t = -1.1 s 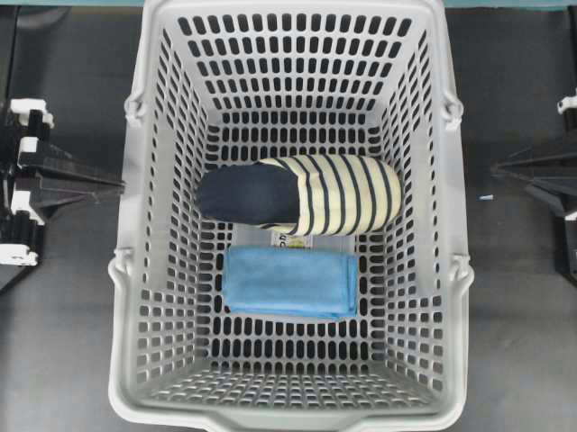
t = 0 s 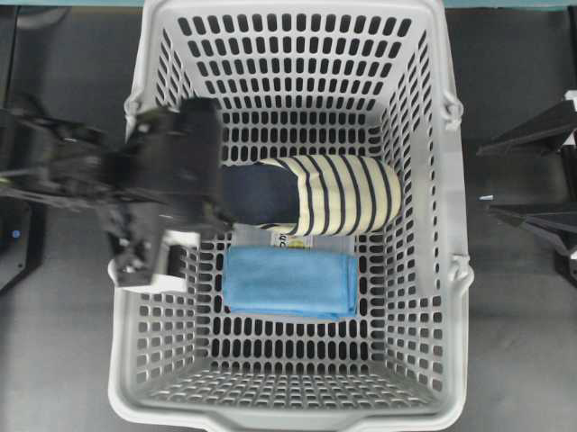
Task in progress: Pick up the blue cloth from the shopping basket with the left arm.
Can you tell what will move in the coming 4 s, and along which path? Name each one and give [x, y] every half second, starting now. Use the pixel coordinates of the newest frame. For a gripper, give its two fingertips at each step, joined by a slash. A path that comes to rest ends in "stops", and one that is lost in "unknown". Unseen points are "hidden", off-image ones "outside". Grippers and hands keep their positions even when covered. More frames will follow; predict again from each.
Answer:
blue folded cloth: [289, 283] [289, 283] [289, 283] [290, 281] [292, 275] [292, 270] [290, 265] [290, 260] [290, 255]
robot's left gripper: [263, 214]/[261, 236] [315, 234]/[307, 304] [320, 255]/[313, 319] [317, 270]/[314, 308] [328, 277]/[327, 293] [319, 251]/[317, 270] [319, 249]/[317, 268] [319, 244]/[317, 263] [321, 231]/[319, 250]

